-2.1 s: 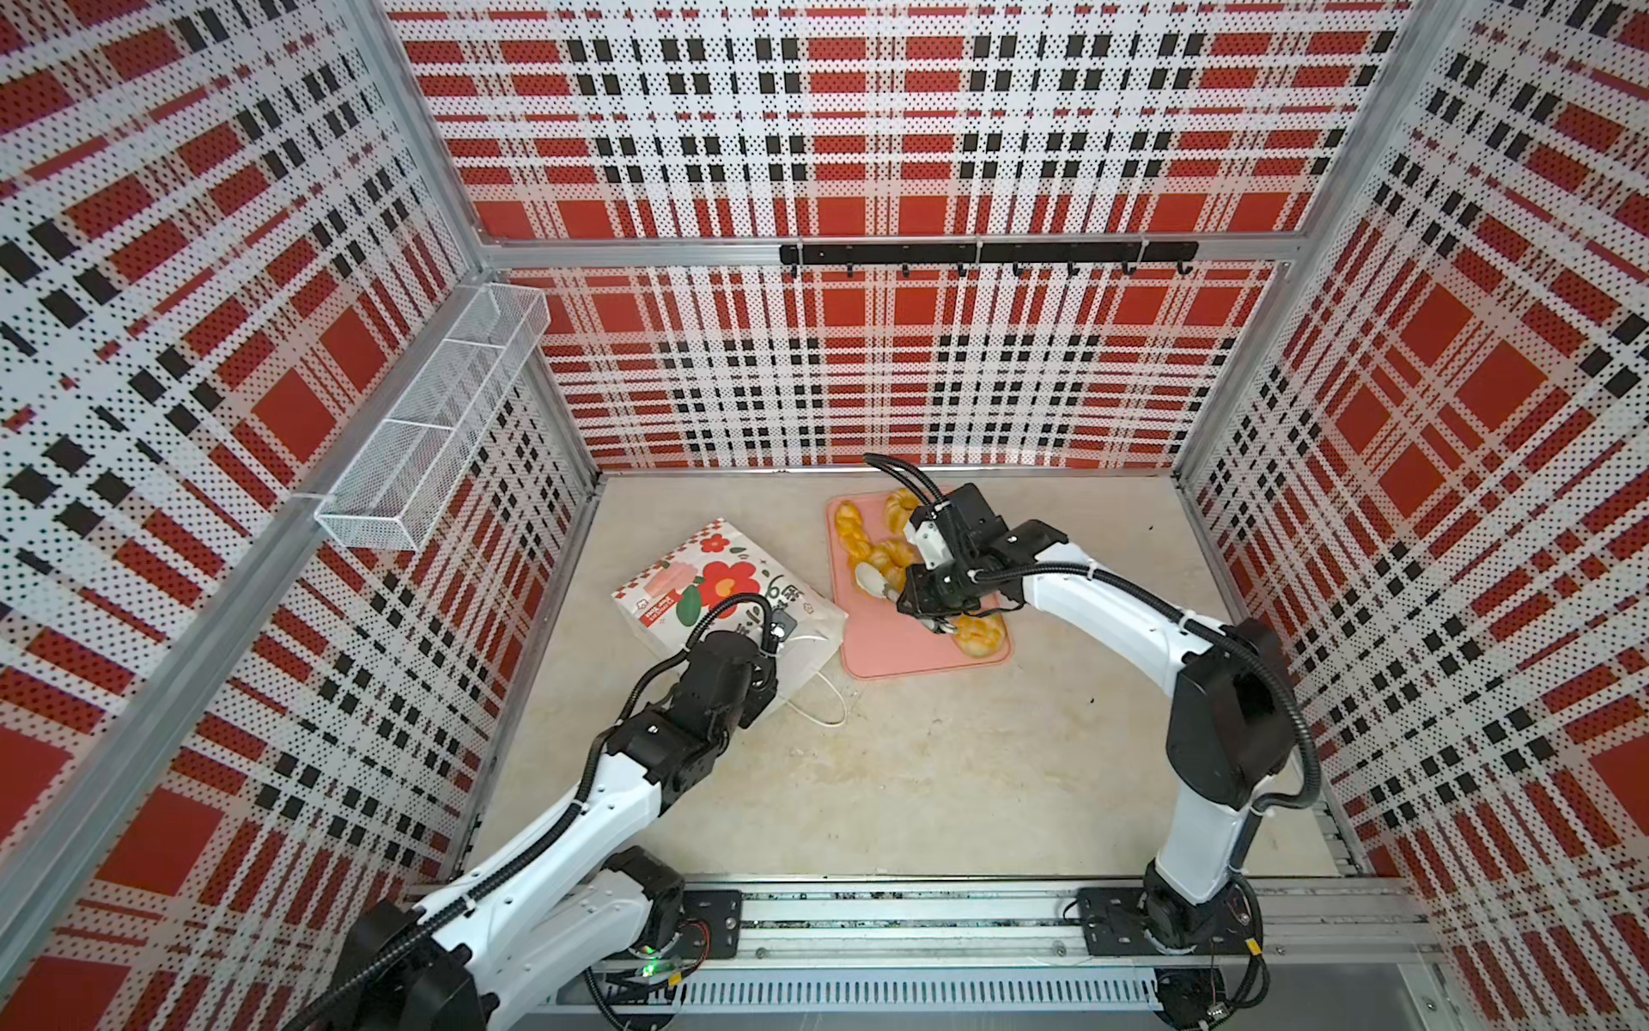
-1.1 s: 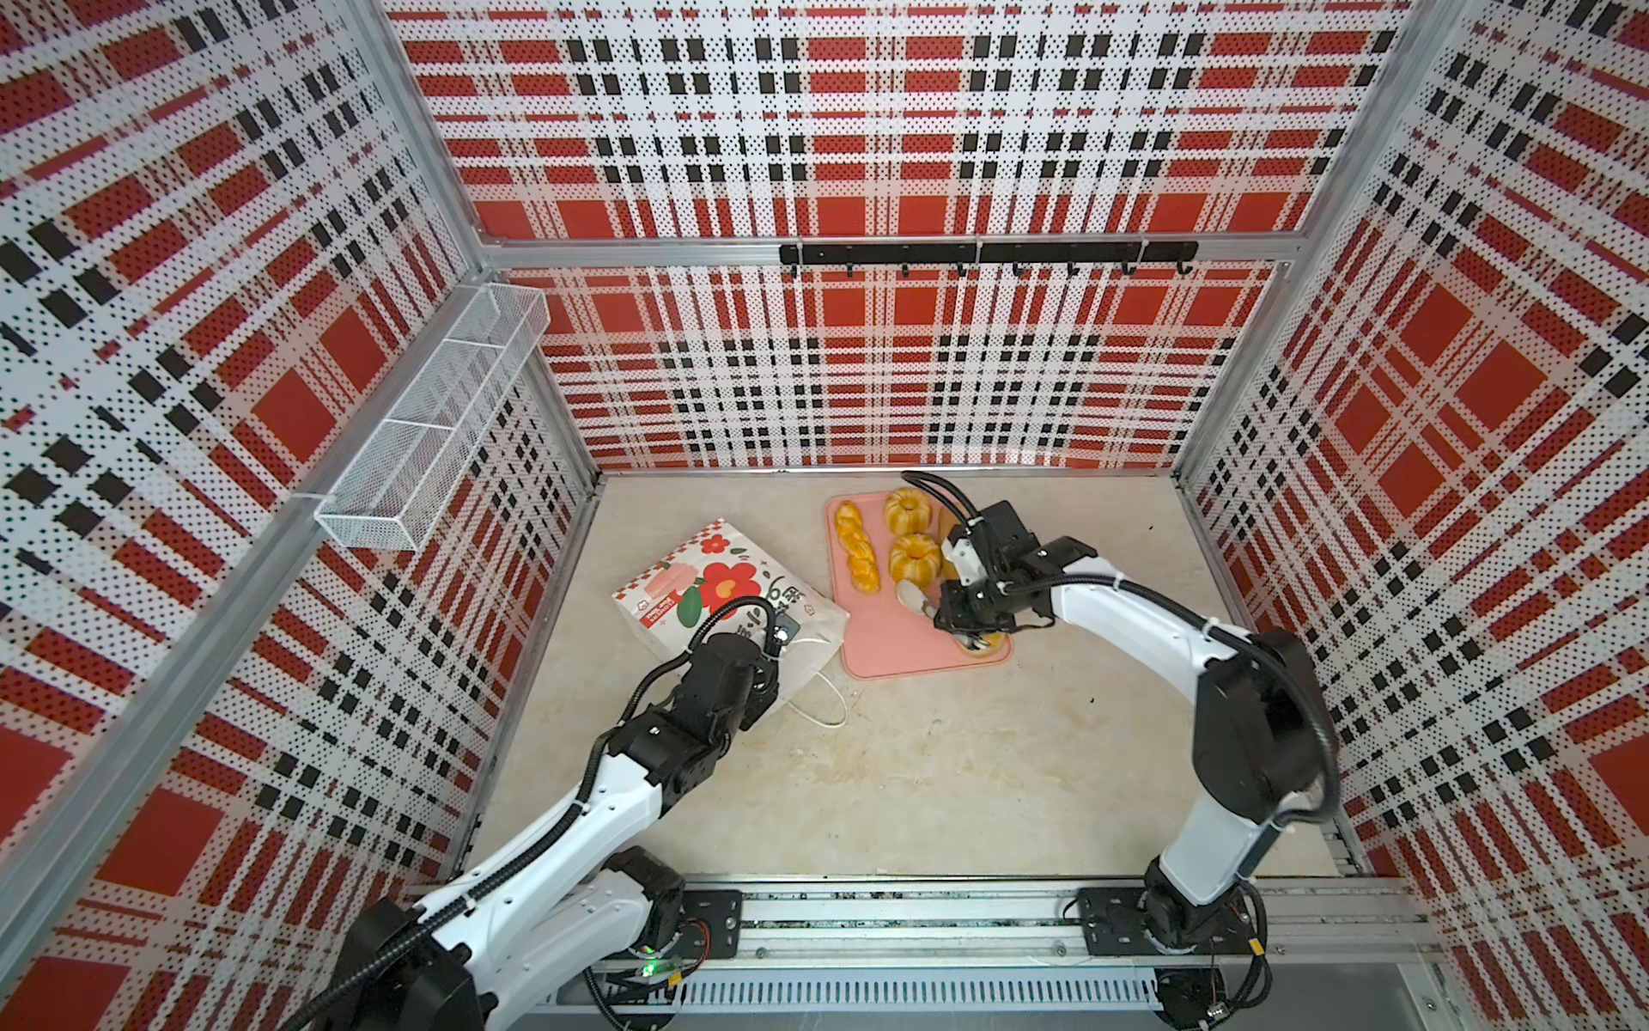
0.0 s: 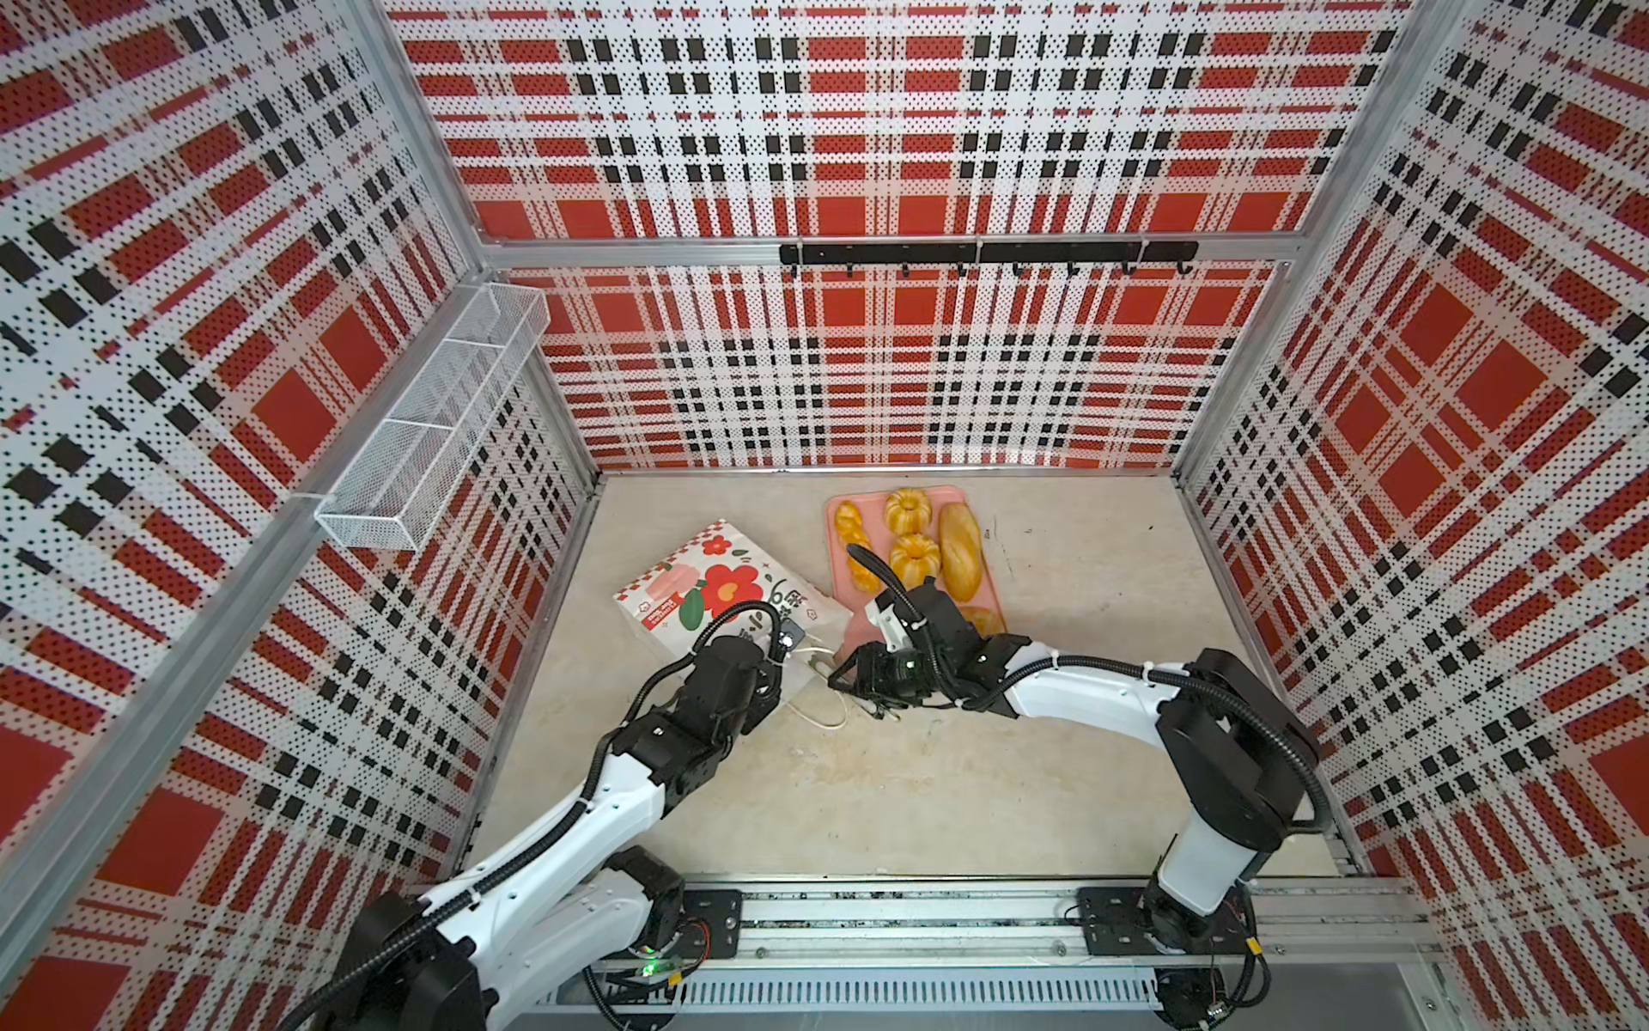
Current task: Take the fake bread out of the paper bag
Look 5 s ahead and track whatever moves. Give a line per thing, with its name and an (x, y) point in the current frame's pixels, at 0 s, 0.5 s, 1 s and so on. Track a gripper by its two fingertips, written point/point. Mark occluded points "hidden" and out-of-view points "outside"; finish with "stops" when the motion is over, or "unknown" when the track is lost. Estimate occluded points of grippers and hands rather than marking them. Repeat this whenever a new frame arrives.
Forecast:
robot's left gripper: (751, 660)/(751, 660) (752, 660)/(752, 660) (755, 664)/(755, 665) (750, 664)/(750, 664) (735, 656)/(735, 656) (734, 655)/(734, 655) (733, 658)/(733, 658) (734, 666)/(734, 666) (722, 679)/(722, 679) stops
robot's right gripper: (830, 684)/(849, 690) (805, 674)/(826, 683) (803, 685)/(811, 688) (842, 704)/(852, 705) (916, 714)/(927, 712) (958, 643)/(970, 637) (936, 637)/(944, 628) (971, 635)/(982, 628) (960, 628)/(969, 620) (913, 644)/(926, 629) (906, 659)/(926, 647)

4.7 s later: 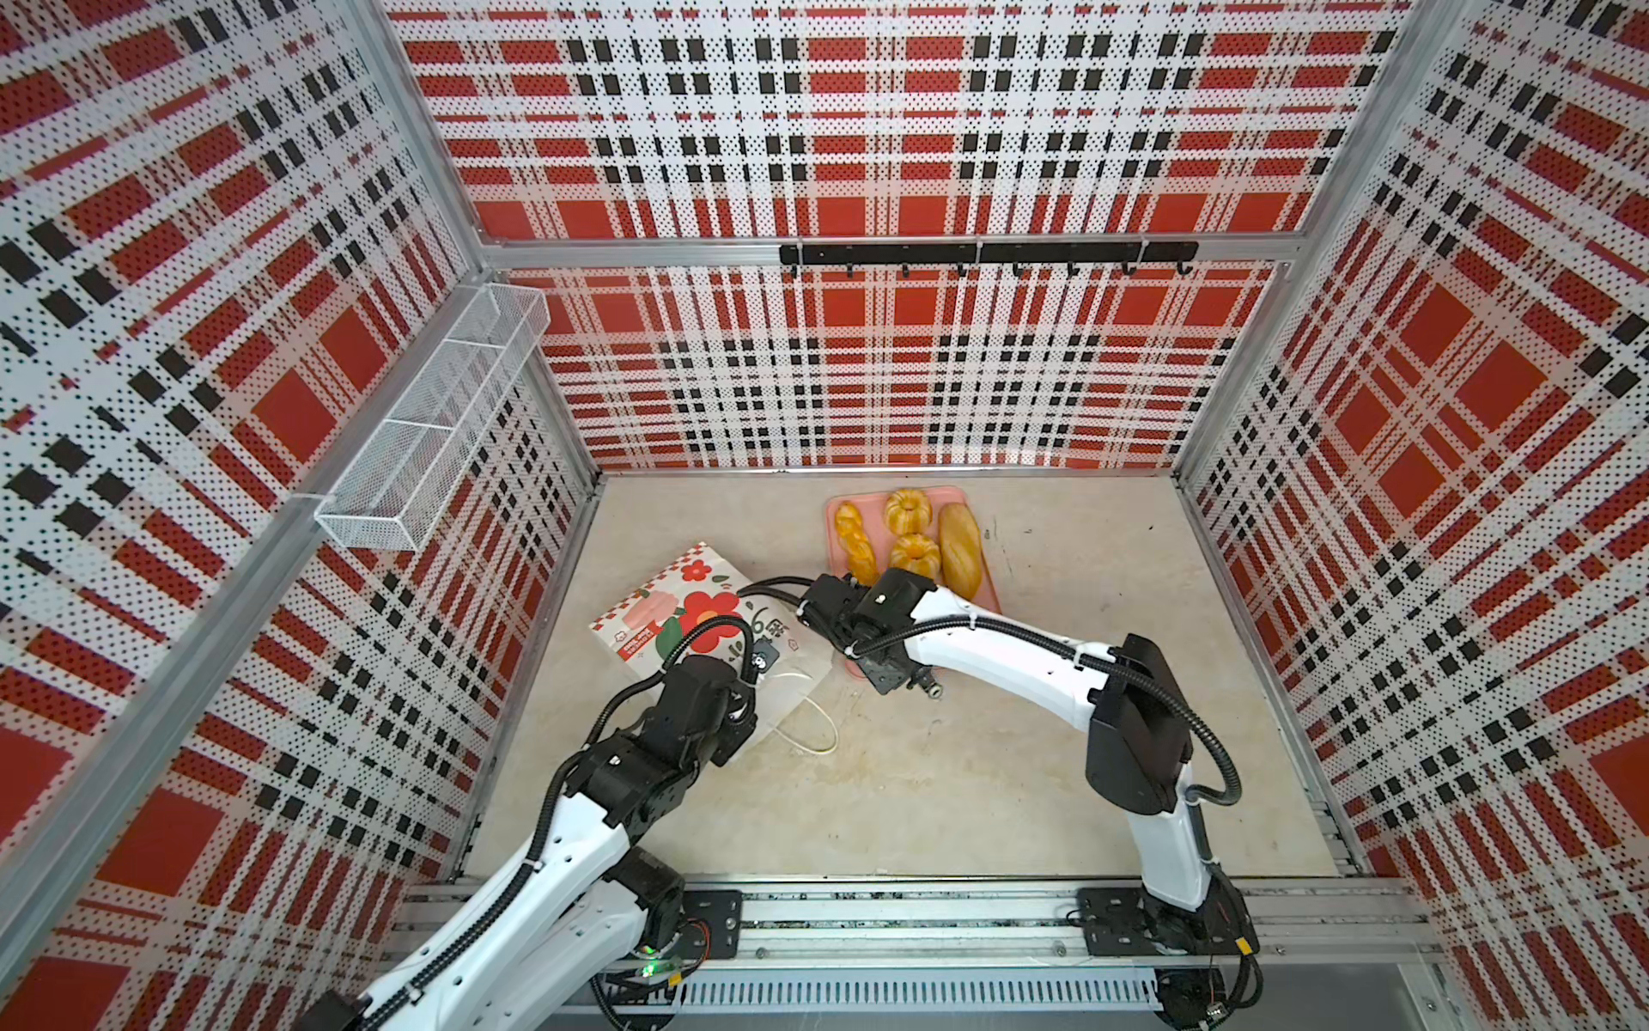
floral paper bag: (711, 631) (711, 631) (713, 631) (718, 627) (726, 619) (725, 609) (724, 605) stops
robot's left gripper: (729, 690)/(729, 690) (729, 690)/(729, 690) (733, 691)/(733, 691) (738, 687)/(738, 687) (740, 667)/(740, 667) (738, 652)/(738, 652) (741, 654)/(741, 654) (743, 649)/(743, 649) stops
robot's right gripper: (903, 657)/(920, 642) (907, 661)/(928, 650) (912, 655)/(923, 652) (934, 653)/(945, 649) (950, 666)/(961, 664) (849, 717)/(862, 718) (796, 681)/(813, 686) (792, 639)/(812, 645) (789, 634)/(810, 638) (776, 630)/(797, 633) (785, 642)/(793, 643)

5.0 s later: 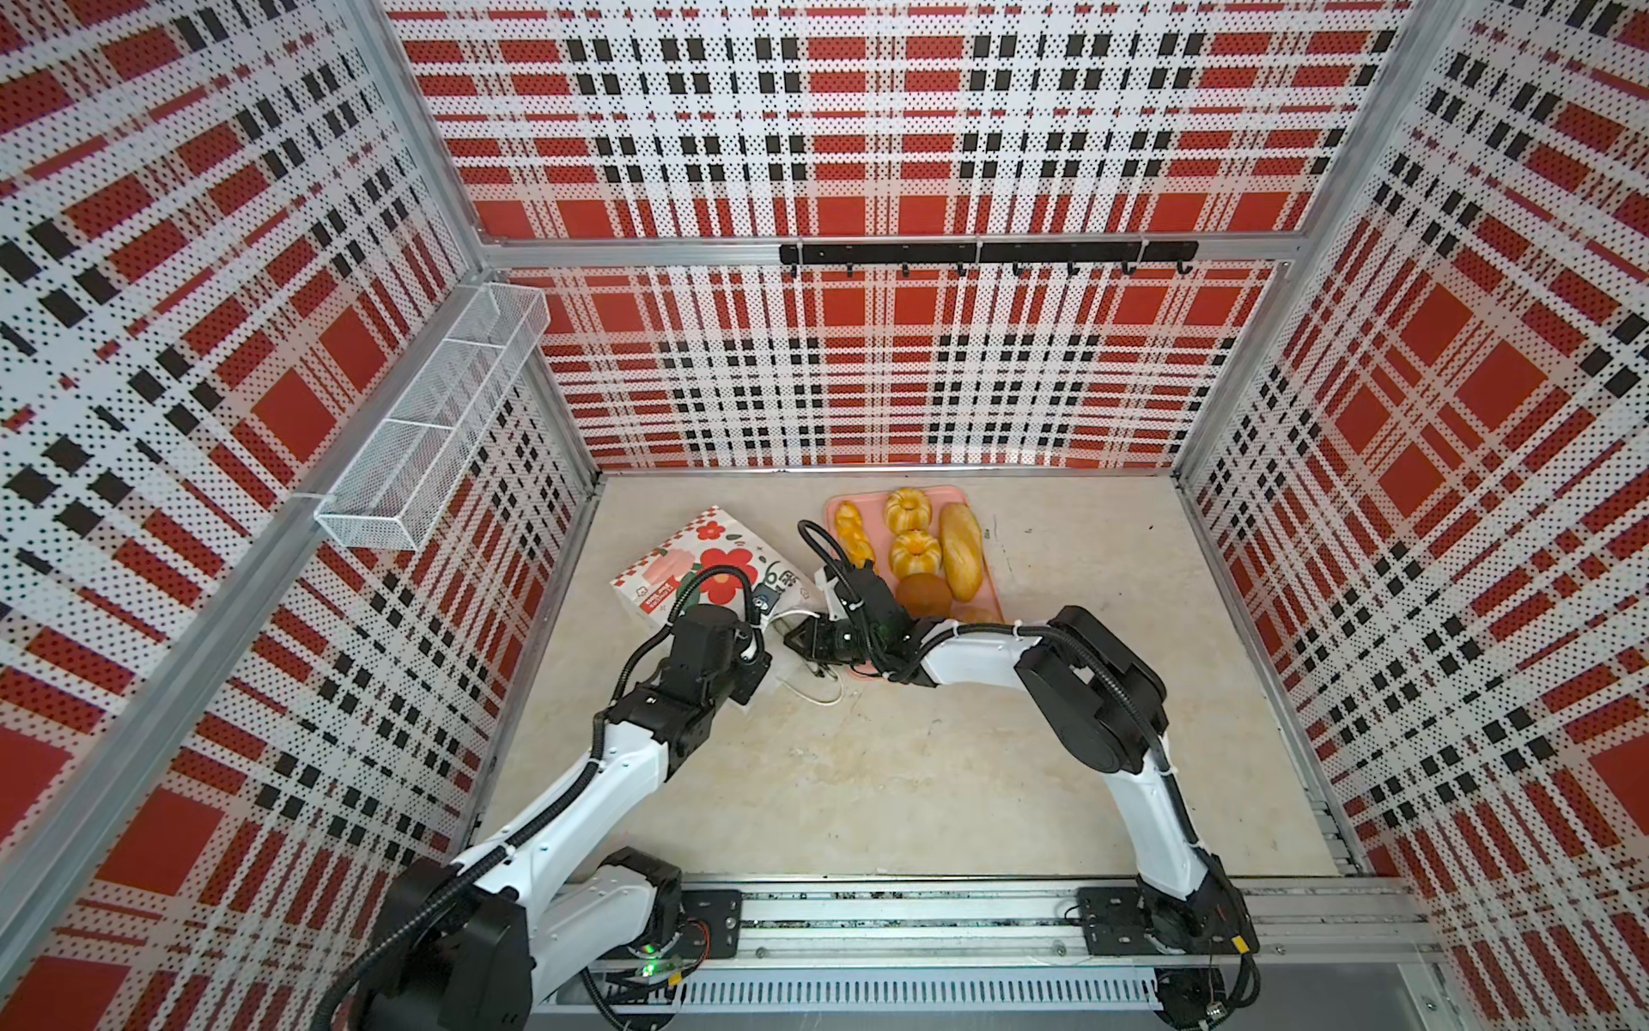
floral paper bag: (724, 595) (724, 592) (721, 590) (710, 594) (701, 595) (680, 595) (666, 597) stops
yellow ridged oval bread: hidden (758, 626) (788, 656) (878, 612) (891, 584) (879, 581) (884, 585) (879, 602) stops
robot's left gripper: (747, 637)/(747, 637) (742, 629)/(742, 629) (735, 621)/(735, 621) (720, 617)/(720, 617) (714, 620)/(714, 620) (702, 625)/(702, 625) (691, 632)/(691, 632) stops
robot's right gripper: (785, 642)/(793, 643) (784, 679)/(793, 679) (836, 744)/(847, 741) (959, 763)/(970, 759) (917, 674)/(930, 667) (910, 656)/(920, 646) (926, 662)/(935, 653) (919, 666)/(927, 656) (906, 690)/(913, 678) (895, 707)/(914, 683) (896, 699)/(917, 682)

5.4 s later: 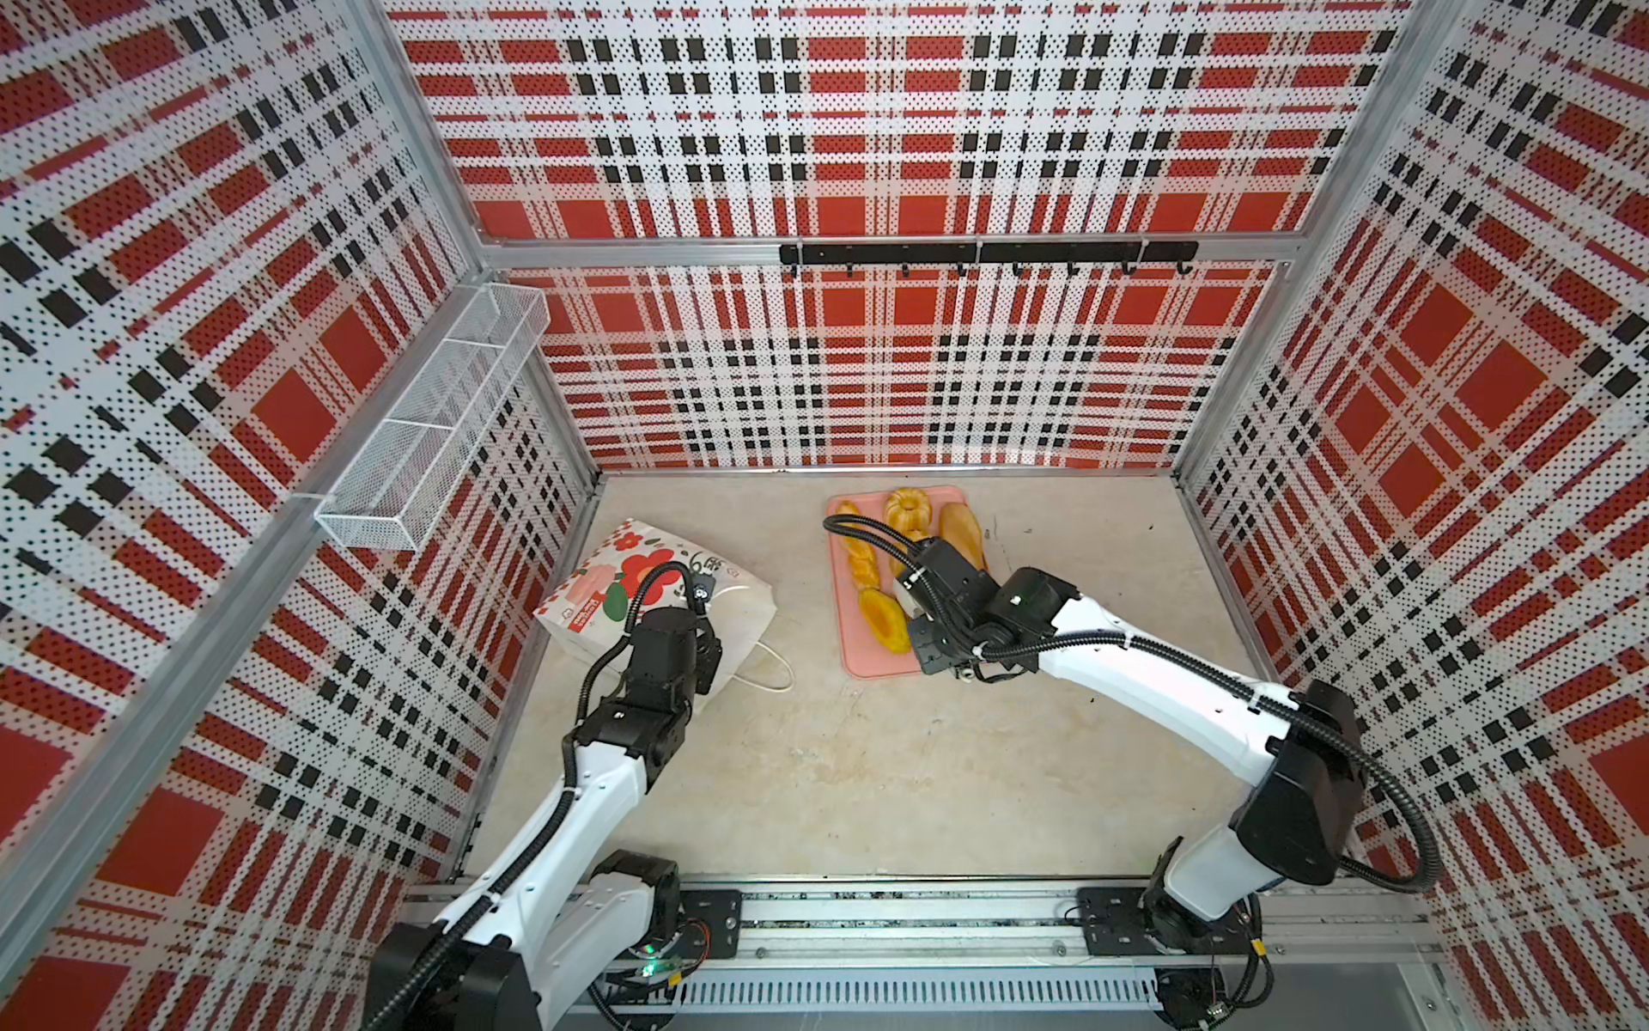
yellow ridged oval bread: (884, 619) (878, 617) (869, 622) (856, 638) (856, 639) (869, 624) (871, 632) (875, 632) (872, 623) stops
robot's left gripper: (682, 629)/(682, 629) (684, 629)/(684, 629) (685, 629)/(685, 629) (688, 630)/(688, 630) (690, 630)/(690, 630) (692, 631)/(692, 631) (695, 632)/(695, 632) (697, 631)/(697, 631) (697, 631)/(697, 631) (698, 631)/(698, 631) (717, 634)/(717, 634)
robot's right gripper: (928, 640)/(940, 635) (920, 635)/(930, 629) (903, 648)/(914, 643) (890, 671)/(901, 667) (882, 671)/(894, 667) (877, 661)/(888, 658) (878, 641)/(889, 638) (916, 657)/(928, 654) (911, 655)/(922, 652) (910, 640)/(921, 637) (922, 642)/(934, 639)

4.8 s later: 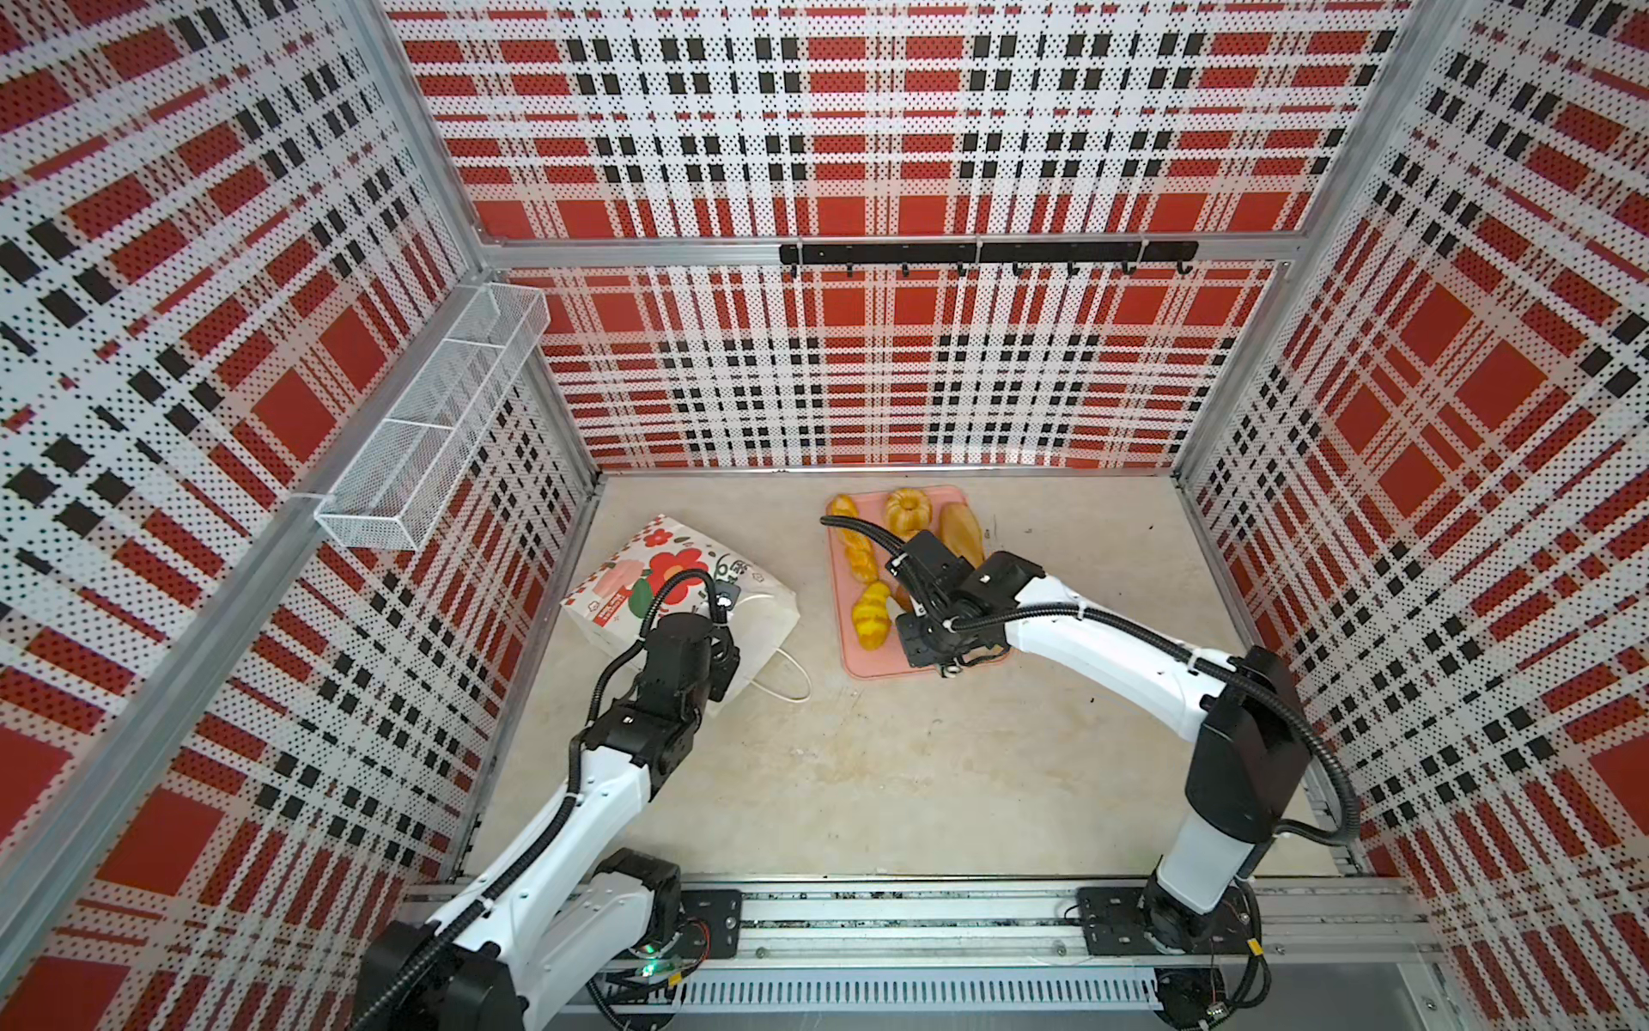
floral paper bag: (680, 601) (704, 605) (721, 607) (718, 601) (715, 596) (709, 592) (697, 591) (702, 595) stops
robot's left gripper: (706, 632)/(706, 632) (728, 642)/(728, 642) (725, 646)/(725, 646) (727, 643)/(727, 643) (730, 637)/(730, 637) (733, 637)/(733, 637) stops
robot's right gripper: (919, 645)/(930, 642) (883, 675)/(893, 673) (797, 684)/(807, 685) (758, 662)/(774, 672) (737, 639)/(749, 654) (727, 633)/(737, 651) (726, 629)/(734, 647) (743, 659)/(746, 665) (773, 689)/(777, 695) (749, 697)/(754, 701) (719, 686)/(724, 689)

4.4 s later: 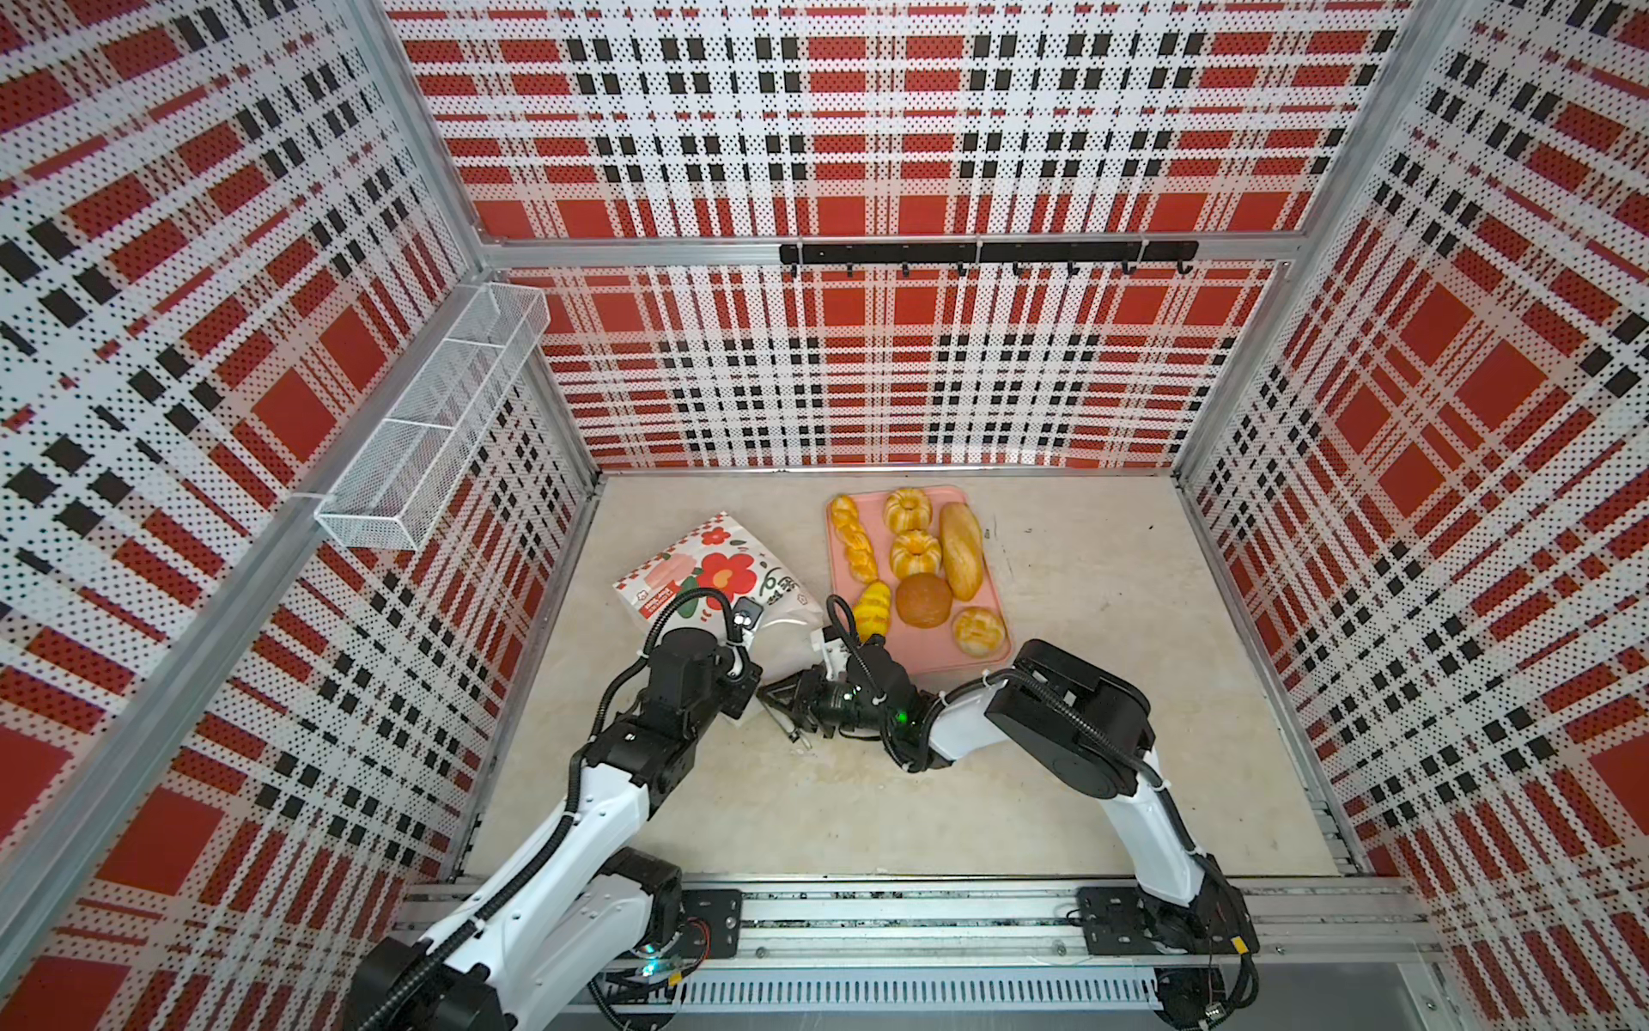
robot's right gripper: (759, 695)/(763, 700) (725, 685)/(730, 688) (715, 672)/(721, 676) (709, 648)/(721, 659) (723, 651)/(727, 656) (768, 683)/(772, 687) (778, 688)/(783, 692) (780, 685)/(791, 695) (762, 662)/(775, 675) (765, 669)/(779, 683) (780, 678)/(794, 692)

